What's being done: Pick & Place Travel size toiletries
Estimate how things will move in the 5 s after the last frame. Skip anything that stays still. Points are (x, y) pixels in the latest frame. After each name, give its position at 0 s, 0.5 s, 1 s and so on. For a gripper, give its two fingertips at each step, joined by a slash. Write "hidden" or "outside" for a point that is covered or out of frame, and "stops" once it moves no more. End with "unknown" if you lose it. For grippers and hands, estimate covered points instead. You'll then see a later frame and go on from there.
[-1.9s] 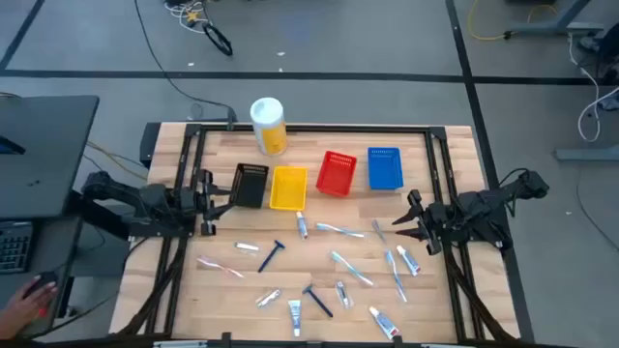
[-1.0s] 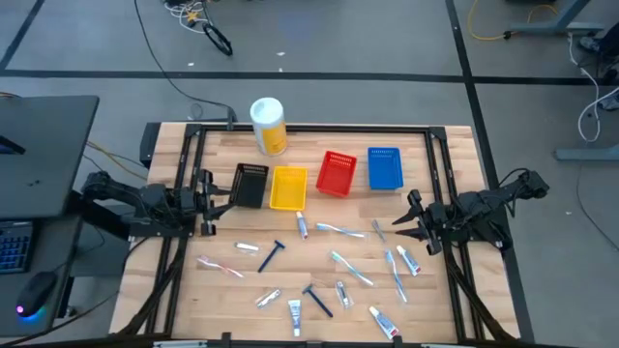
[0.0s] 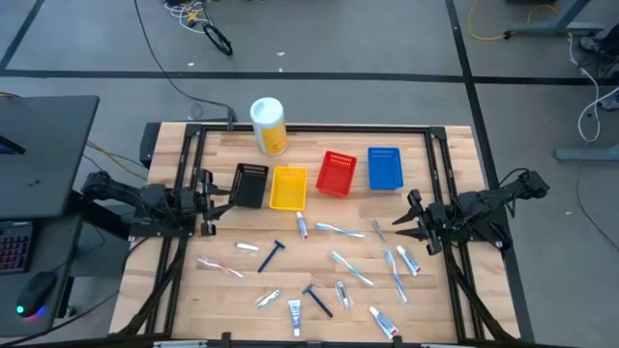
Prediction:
robot's left gripper: (236, 193)/(237, 203) (236, 193)/(237, 203) (236, 193)/(237, 203) (236, 193)/(237, 203) (236, 193)/(237, 203) (236, 193)/(237, 203) (236, 193)/(237, 203) (236, 193)/(237, 203) (235, 192)/(236, 202) (236, 192)/(237, 202) (248, 201)/(248, 211)
robot's right gripper: (396, 233)/(393, 224) (396, 233)/(393, 224) (396, 233)/(393, 224) (396, 233)/(393, 224) (396, 233)/(393, 224) (396, 233)/(393, 224) (396, 233)/(393, 224) (396, 233)/(393, 224) (396, 233)/(393, 224) (399, 229)/(395, 220) (398, 206)/(398, 198)

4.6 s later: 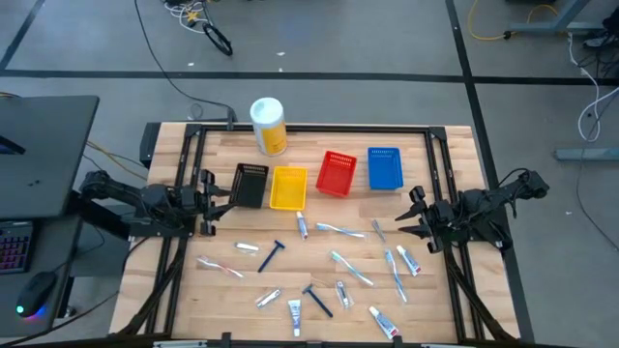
pink wrapped toothbrush: (221, 267) (221, 267) (221, 267) (221, 267) (221, 265) hidden (250, 194) (250, 185) stops
robot's left gripper: (238, 194)/(238, 204) (252, 207)/(251, 217) (248, 250)/(245, 258) (235, 268)/(233, 277) (235, 267)/(234, 270) (257, 242)/(258, 245) (266, 181)/(269, 183) (257, 166)/(259, 167) (253, 170)/(259, 173) (262, 161)/(269, 168) (272, 175)/(277, 181)
robot's right gripper: (399, 229)/(396, 220) (395, 199)/(396, 191) (388, 218)/(387, 211) (385, 221)/(384, 213) (384, 221)/(383, 213) (388, 191)/(391, 184) (402, 163)/(406, 157) (401, 151)/(406, 146) (394, 155)/(399, 149) (362, 165)/(365, 158) (338, 174)/(342, 167)

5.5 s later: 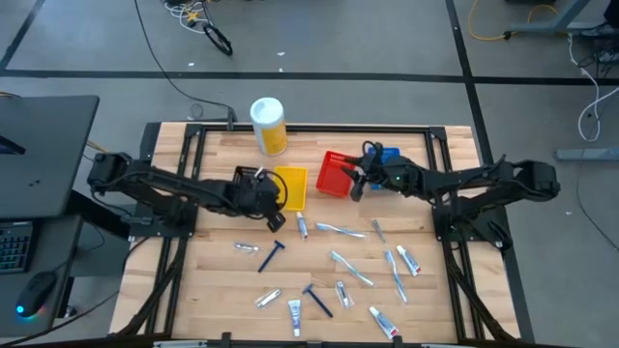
dark blue razor: (272, 255) (272, 255) (272, 255) (272, 255) (272, 255) hidden (279, 212) (287, 195) stops
robot's left gripper: (279, 199)/(284, 204) (276, 219)/(280, 225) (270, 239)/(274, 246) (271, 246)/(277, 256) (266, 245)/(270, 254) (268, 243)/(269, 246) (277, 226)/(279, 229) (290, 185)/(292, 188) (290, 184)/(292, 188) (289, 179)/(294, 185) (277, 168)/(280, 174)
robot's right gripper: (340, 166)/(344, 159) (343, 146)/(348, 140) stops

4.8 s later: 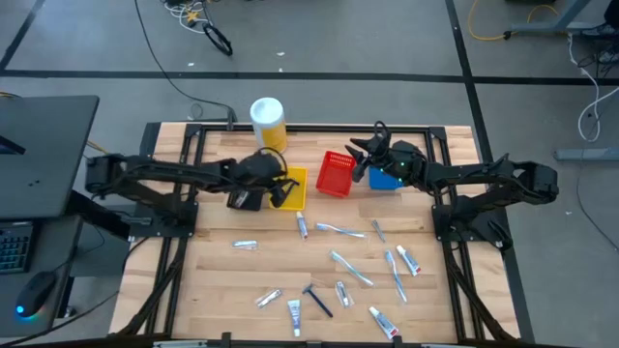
silver nail clipper: (378, 230) (378, 230) (378, 230) (378, 230) hidden hidden hidden hidden hidden (333, 176) (333, 176)
robot's left gripper: (287, 173)/(291, 179) (267, 172)/(270, 177) (271, 191)/(274, 197) (277, 187)/(279, 193) stops
robot's right gripper: (345, 146)/(350, 140) (345, 155)/(349, 149) (337, 191)/(338, 185) (340, 227)/(341, 220) (378, 224)/(382, 220) (376, 230)/(380, 225) (376, 228)/(379, 225) (353, 202)/(354, 200) (337, 171)/(339, 169) (329, 178)/(332, 172) (313, 205)/(315, 198)

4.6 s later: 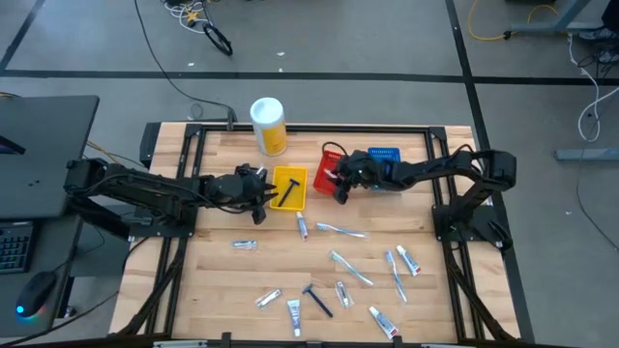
small toothpaste tube: (302, 225) (302, 225) (302, 225) (302, 225) (303, 225) (299, 224) (315, 203) (366, 170) (385, 167) hidden hidden
robot's right gripper: (328, 179)/(332, 173) (311, 214)/(313, 207) (302, 234)/(306, 227) (302, 237)/(307, 230) (305, 238)/(310, 231) (304, 233)/(305, 231) (325, 208)/(325, 208) (385, 171)/(385, 171) (393, 175)/(393, 175) (385, 172)/(386, 171) (377, 164)/(380, 161)

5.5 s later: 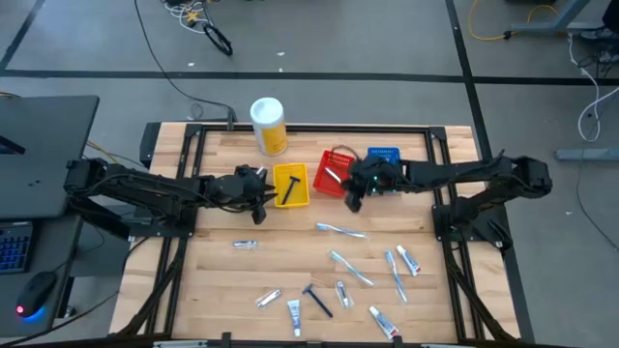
blue wrapped toothbrush: (341, 230) (341, 230) (341, 230) (340, 228) (315, 234) (301, 229) (296, 224) (293, 222) (293, 221) (297, 203) (275, 184)
robot's left gripper: (276, 188)/(278, 194) (276, 188)/(278, 194) (276, 188)/(278, 193) (276, 188)/(278, 193) (286, 197)/(286, 204) (294, 214)/(294, 223) (297, 221)/(298, 228) (298, 224)/(298, 227) (298, 223)/(298, 225) (298, 211)/(299, 212) (261, 177)/(262, 178)
robot's right gripper: (340, 189)/(341, 185) (349, 235)/(349, 231) (354, 238)/(355, 233) (353, 232)/(353, 230) (325, 234)/(325, 232) (315, 224)/(314, 223) (310, 219)/(310, 218) (309, 217)/(308, 216) (309, 219)/(308, 214) (333, 203)/(333, 198) (340, 201)/(340, 195)

